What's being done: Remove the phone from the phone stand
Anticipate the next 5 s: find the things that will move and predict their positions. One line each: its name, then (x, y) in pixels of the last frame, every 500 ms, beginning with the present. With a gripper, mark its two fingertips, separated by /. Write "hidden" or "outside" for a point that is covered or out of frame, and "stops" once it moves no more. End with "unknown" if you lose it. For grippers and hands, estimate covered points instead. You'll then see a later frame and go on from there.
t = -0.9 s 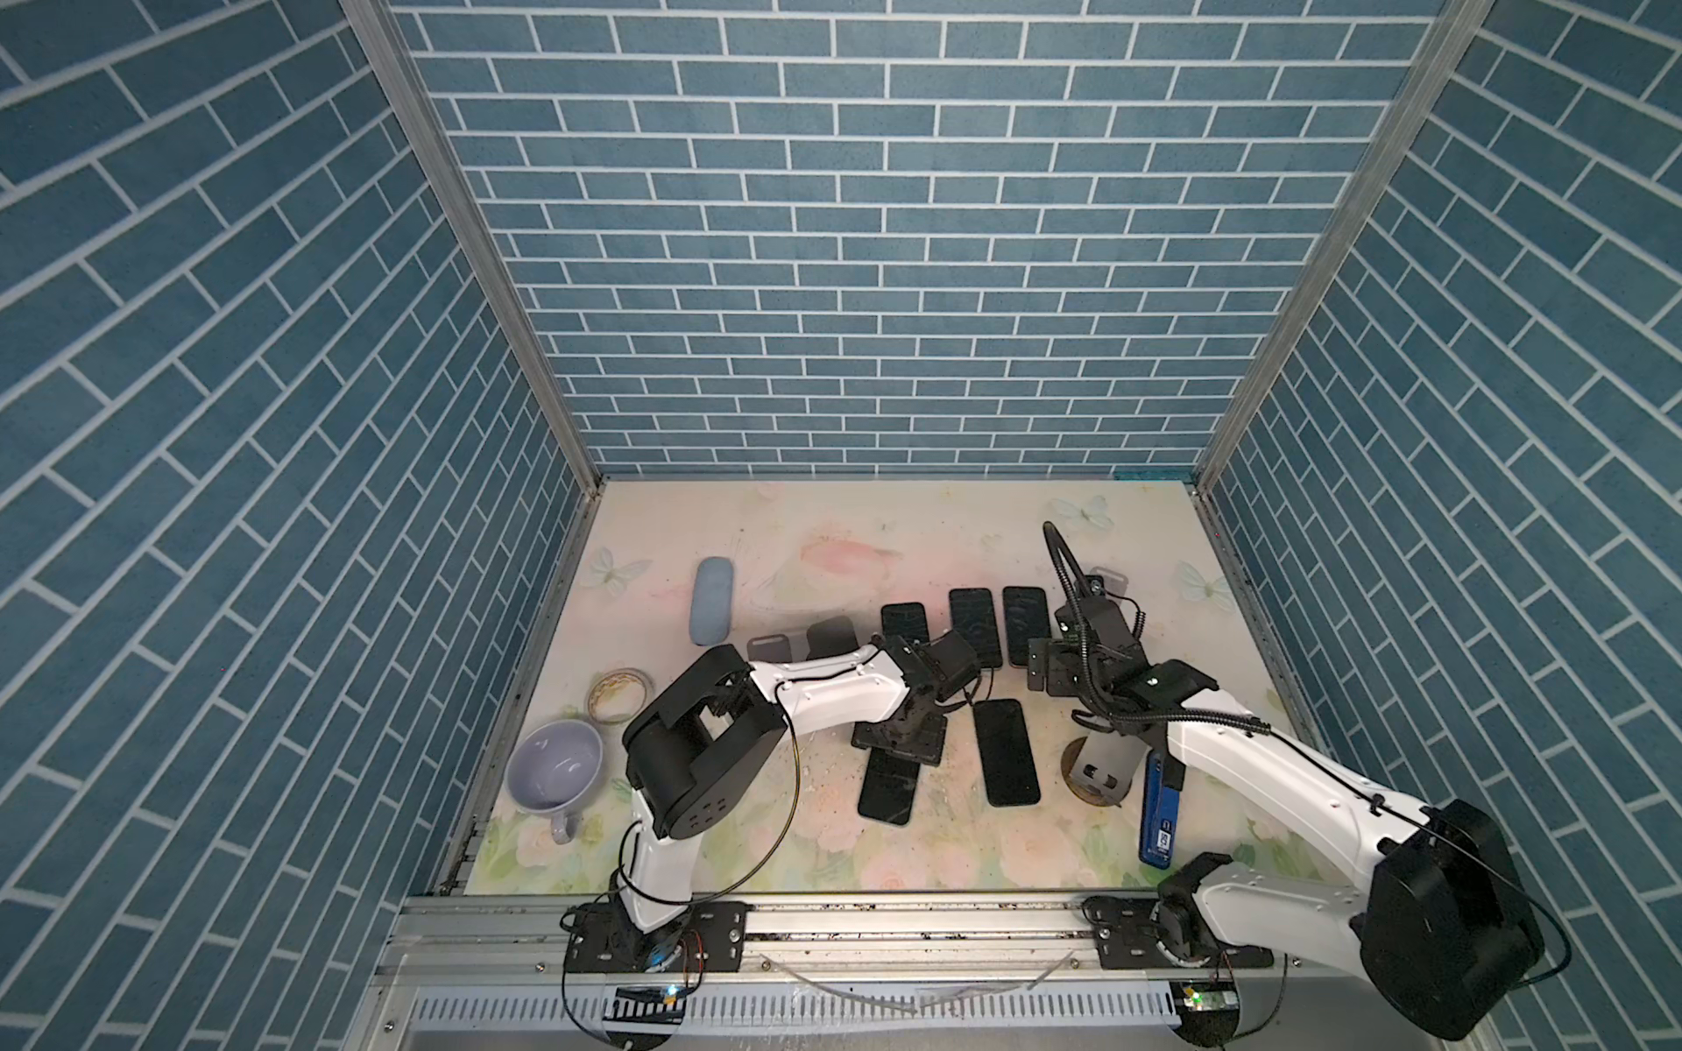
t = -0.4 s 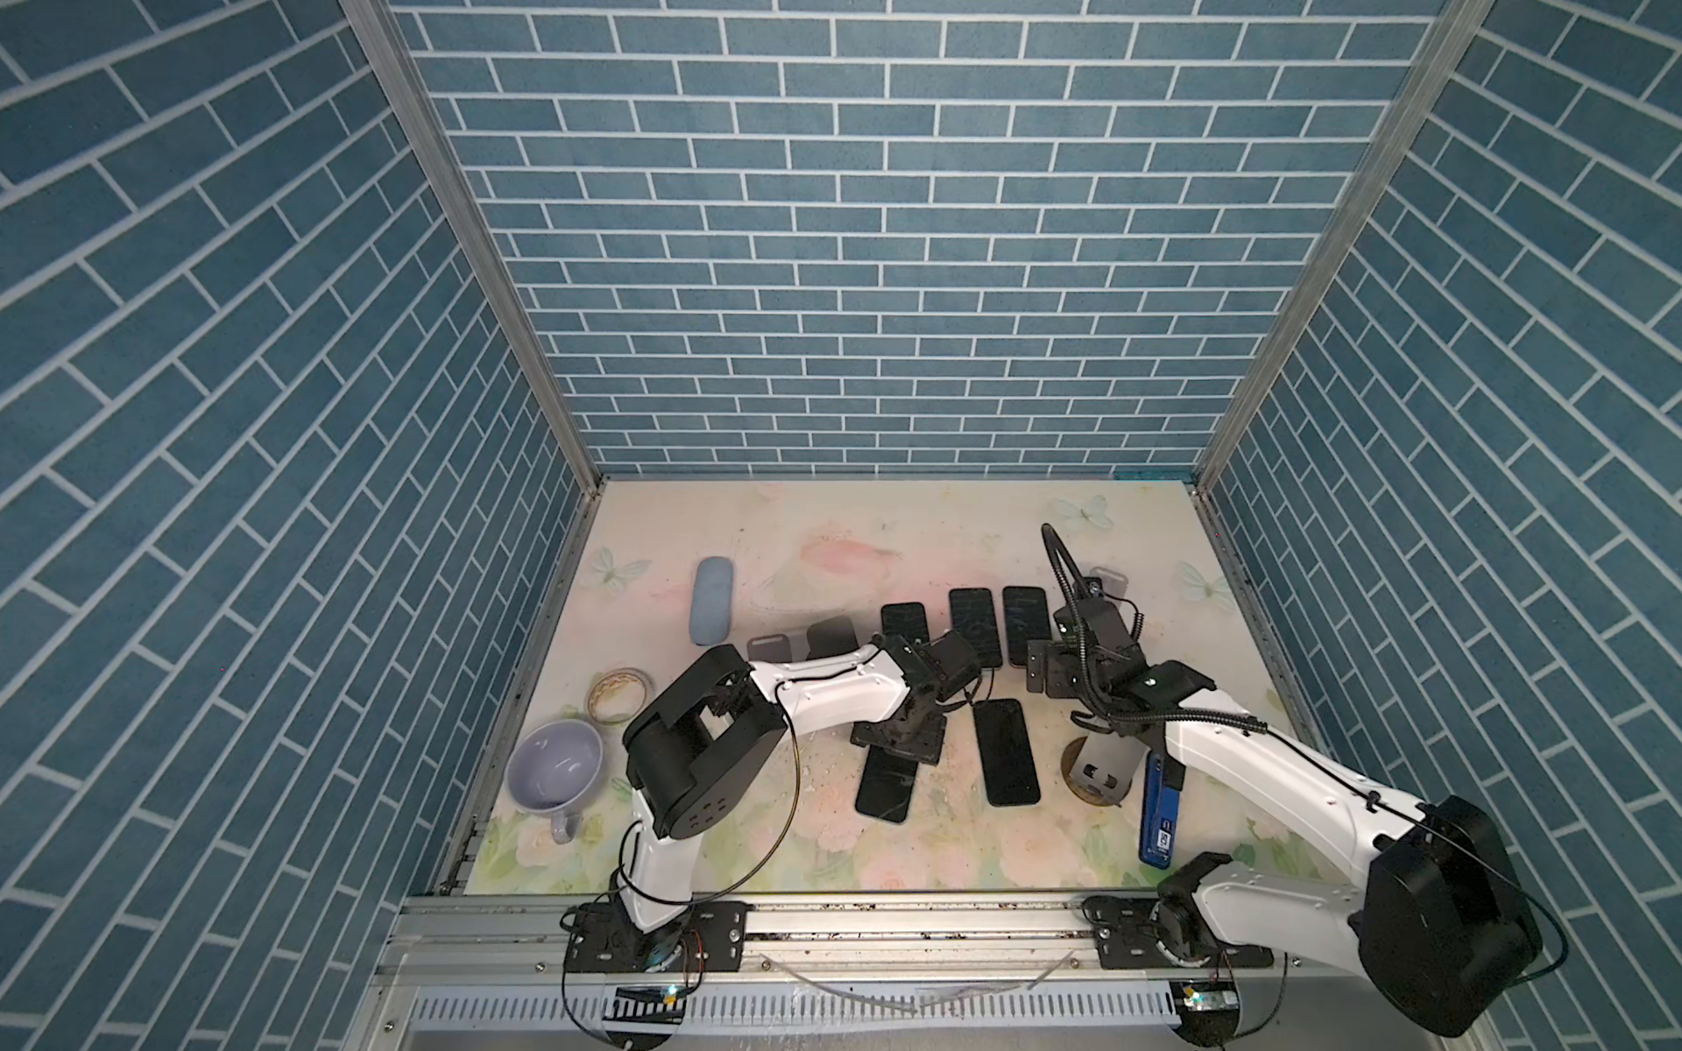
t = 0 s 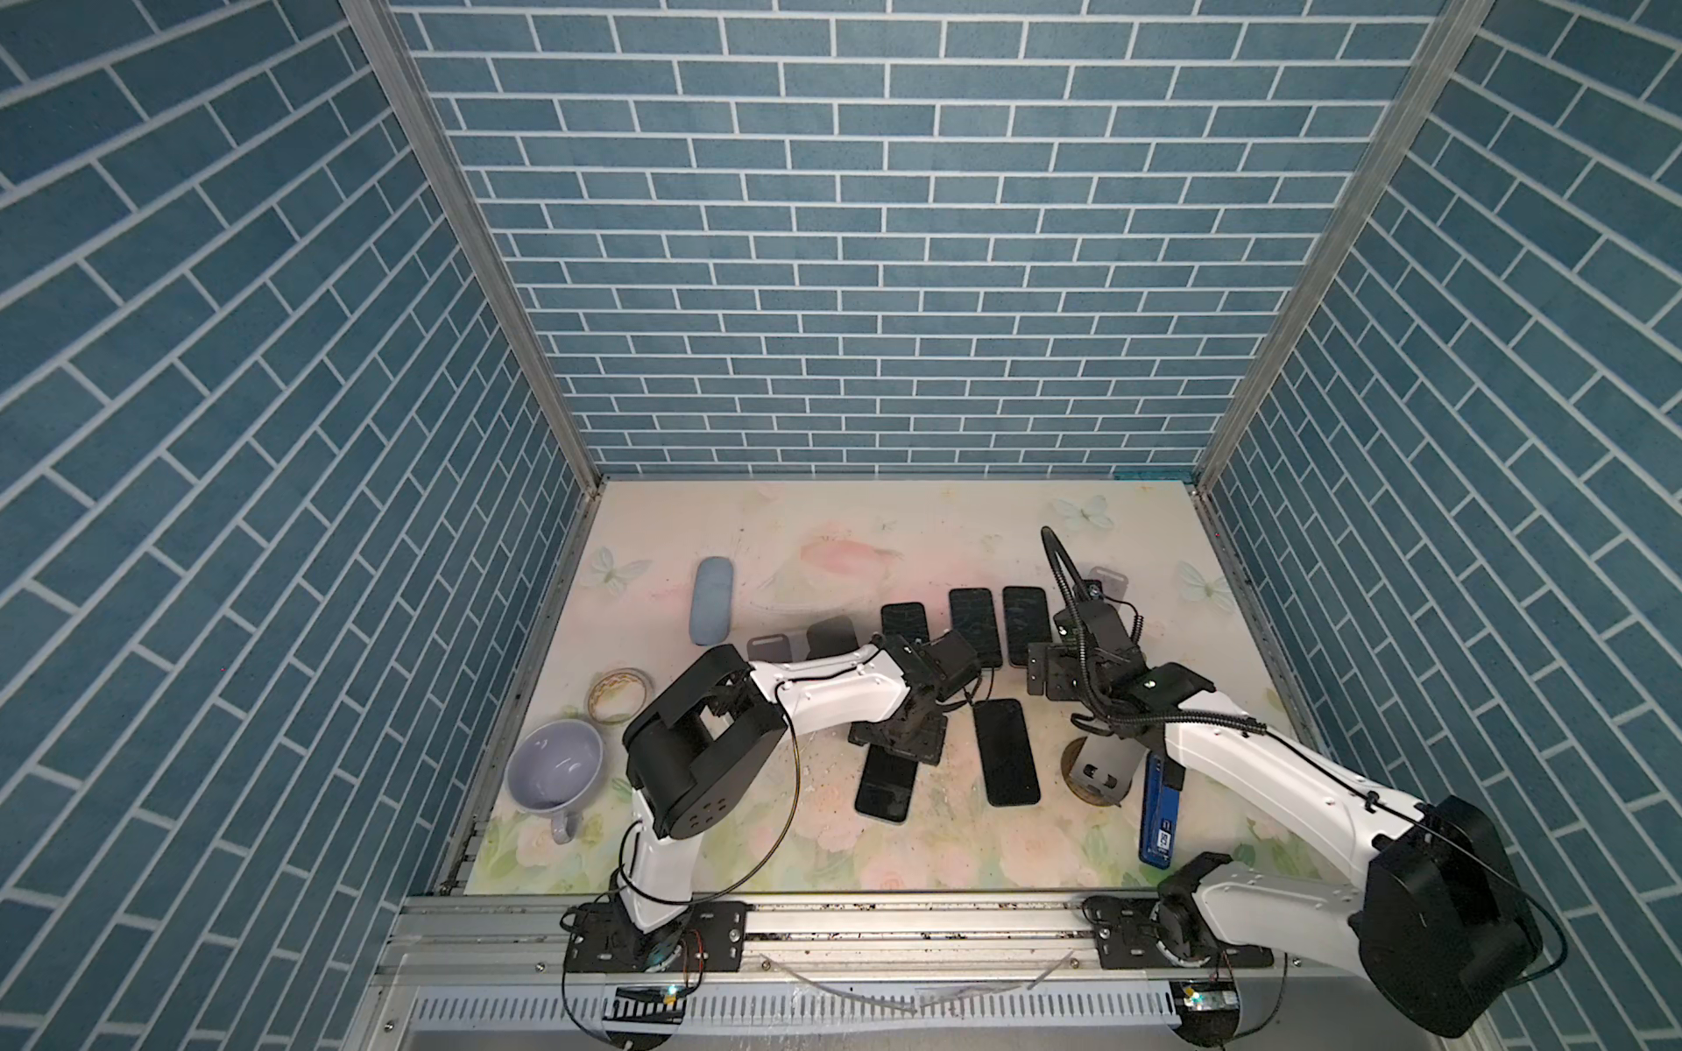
robot's left gripper: (871, 737)/(922, 751) (869, 734)/(922, 749) (869, 691)/(924, 709) (840, 637)/(906, 660) (698, 600)/(773, 595) (610, 634)/(682, 611) (630, 619)/(699, 605) (643, 632)/(711, 625) (652, 614)/(720, 611) (648, 641)/(714, 638) (643, 617)/(710, 612)
robot's right gripper: (1036, 657)/(1103, 659) (1036, 659)/(1103, 661) (1036, 658)/(1103, 661) (1042, 637)/(1110, 641) (1134, 599)/(1206, 621) (1201, 643)/(1266, 682) (1174, 626)/(1236, 660) (1167, 616)/(1230, 645) (1136, 615)/(1198, 632) stops

